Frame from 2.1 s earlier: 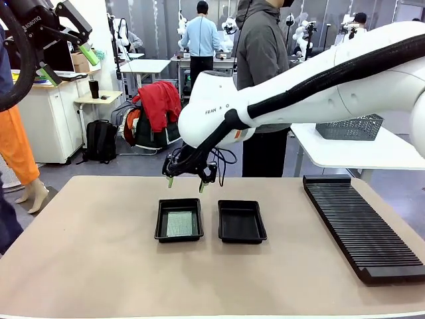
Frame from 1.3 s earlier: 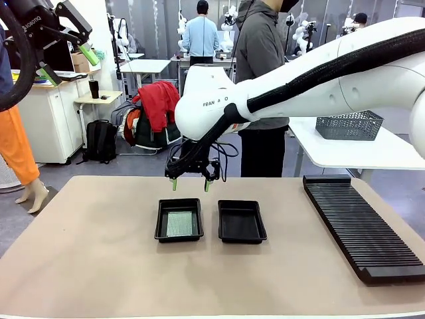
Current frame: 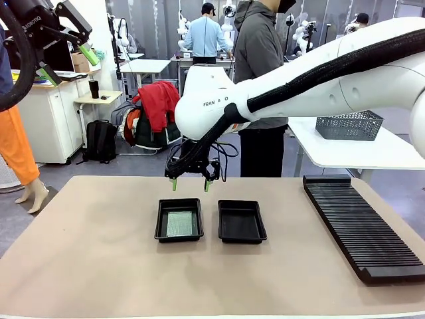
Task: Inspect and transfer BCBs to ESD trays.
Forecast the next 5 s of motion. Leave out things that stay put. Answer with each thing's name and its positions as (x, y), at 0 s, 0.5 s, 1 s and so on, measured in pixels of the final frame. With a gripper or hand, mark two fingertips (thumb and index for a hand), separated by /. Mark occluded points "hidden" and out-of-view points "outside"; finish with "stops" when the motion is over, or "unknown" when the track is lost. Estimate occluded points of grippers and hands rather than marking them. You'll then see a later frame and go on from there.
green circuit board: hidden hidden hidden hidden hidden hidden hidden hidden hidden (363, 156) (358, 193)
hand on the left: outside outside outside (329, 79)/(332, 81) outside outside outside outside outside (239, 136)/(235, 144) (234, 146)/(231, 153)
hand on the right: outside outside outside outside outside outside outside outside outside (365, 145)/(369, 149) (359, 183)/(363, 187)
robot's left gripper: (96, 64)/(62, 83) (99, 69)/(65, 87) (119, 102)/(83, 114) (142, 138)/(106, 148) (161, 161)/(128, 167) (171, 172)/(139, 175) (172, 182)/(142, 182) (169, 192)/(140, 192) (170, 205)/(141, 205) (170, 215)/(142, 215) (170, 220)/(143, 221)
robot's right gripper: (204, 190)/(175, 188) (205, 185)/(176, 182) (214, 177)/(186, 169) (224, 175)/(198, 162) (232, 178)/(208, 162) (236, 180)/(213, 163) stops

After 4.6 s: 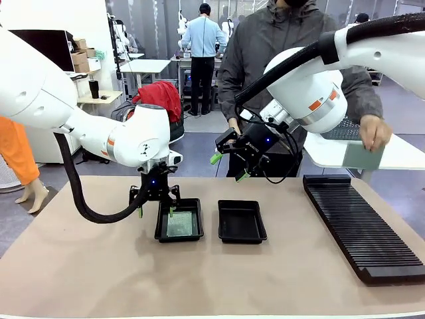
black plastic tray: (179, 220) (179, 220) (179, 220) (179, 220) (179, 220) (179, 220) (178, 220) (179, 220) (179, 220) (179, 219) (164, 212)
pale green circuit board: (180, 224) (180, 224) (180, 224) (180, 224) (180, 224) (180, 224) (179, 224) (179, 224) (179, 224) (179, 223) (165, 216)
green circuit board: (363, 156) (357, 203) (356, 213) stops
hand on the left: (239, 136)/(235, 144) (233, 148)/(230, 155) (228, 152)/(226, 159) (225, 156)/(224, 162) (229, 165)/(227, 172) (244, 166)/(240, 173) outside outside outside outside outside
hand on the right: (365, 145)/(369, 149) (358, 192)/(362, 197) (358, 200)/(363, 206) (352, 184)/(360, 191) (303, 147)/(306, 151) (296, 138)/(297, 142) outside outside outside (347, 115)/(351, 118) outside
robot's left gripper: (170, 216)/(142, 216) (171, 220)/(143, 221) (171, 220)/(144, 221) (171, 220)/(144, 222) (168, 219)/(151, 221) (162, 220)/(155, 221) (160, 219)/(159, 219) (160, 219)/(159, 219) (160, 219)/(160, 219) (160, 219)/(160, 219) (149, 204)/(148, 205)

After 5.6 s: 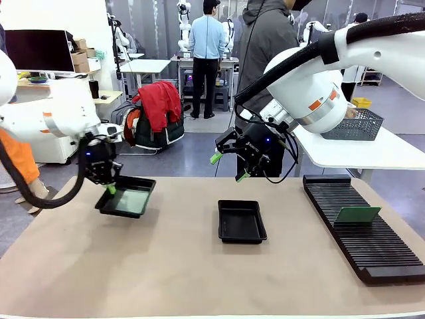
black plastic tray: (126, 197) (88, 201) (74, 213) (71, 219) stops
pale green circuit board: (132, 201) (94, 206) (81, 217) (79, 223) stops
robot's left gripper: (111, 193)/(110, 193) (74, 196)/(73, 196) (61, 209)/(60, 209) (57, 219)/(56, 220) (58, 221)/(57, 221) (58, 221)/(57, 221) (62, 219)/(53, 222) (63, 213)/(42, 217) (58, 193)/(27, 195) (49, 182)/(17, 182) (49, 181)/(17, 181)

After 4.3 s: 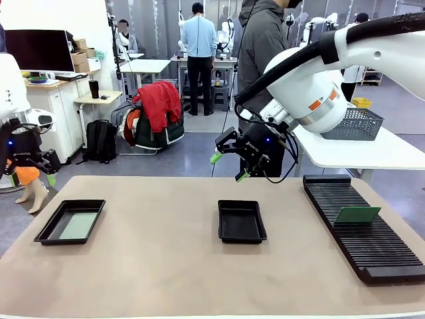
hand on the left: outside outside outside outside outside outside outside (336, 78)/(340, 80) (336, 77)/(340, 79) (334, 77)/(338, 79) (327, 75)/(332, 80)
robot's right gripper: (235, 179)/(212, 162) (235, 179)/(212, 162) (235, 179)/(212, 162) (235, 179)/(212, 162) (235, 179)/(212, 162) (238, 178)/(214, 163) (291, 166)/(268, 160) (361, 141)/(352, 147) (404, 120)/(417, 135) outside outside

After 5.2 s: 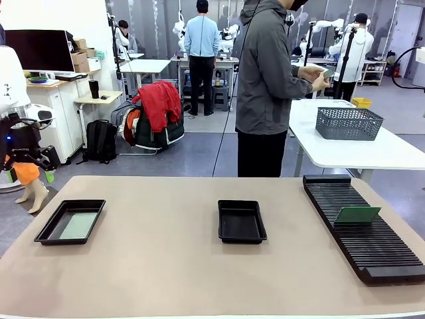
hand on the left: (323, 73)/(329, 80) (317, 74)/(325, 84) (313, 74)/(321, 81) (303, 97)/(308, 106) (303, 103)/(305, 109) (299, 105)/(301, 112) (292, 105)/(294, 113) (291, 105)/(293, 112) (269, 136)/(273, 142) (257, 158)/(261, 164) (272, 158)/(271, 164)
hand on the right: (321, 69)/(325, 71) (317, 70)/(321, 72) (315, 66)/(321, 67) (329, 82)/(335, 81) (321, 107)/(328, 107) (321, 107)/(329, 107) (310, 103)/(317, 102) (295, 99)/(299, 98) outside outside outside
robot's right gripper: outside outside (424, 123)/outside (403, 146)/outside (383, 170)/(406, 193) (366, 184)/(386, 207) (355, 194)/(373, 216) (353, 199)/(370, 221) stops

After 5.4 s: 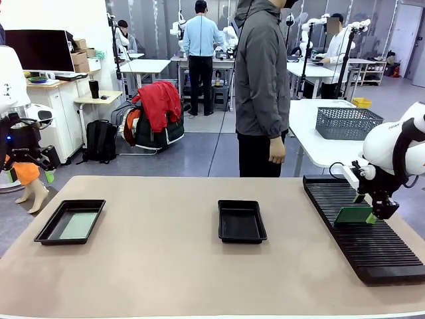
green circuit board: (357, 215) (357, 215) (357, 215) (357, 215) (357, 214) (357, 212) (367, 192) (386, 154) (399, 127) (400, 116) (400, 116)
hand on the left: (284, 157)/(279, 163) (284, 148)/(279, 154) (280, 147)/(275, 153) (280, 146)/(274, 153) (282, 149)/(277, 156) (284, 154)/(279, 160) (282, 158)/(276, 163) stops
robot's right gripper: (358, 204)/(369, 222) (359, 207)/(367, 221) (360, 210)/(365, 219) (361, 213)/(364, 217) (362, 213)/(363, 213) (362, 212)/(363, 212) (371, 190)/(371, 190) (392, 149)/(393, 149) (409, 116)/(409, 116) (407, 111)/(408, 112) (407, 111)/(408, 112)

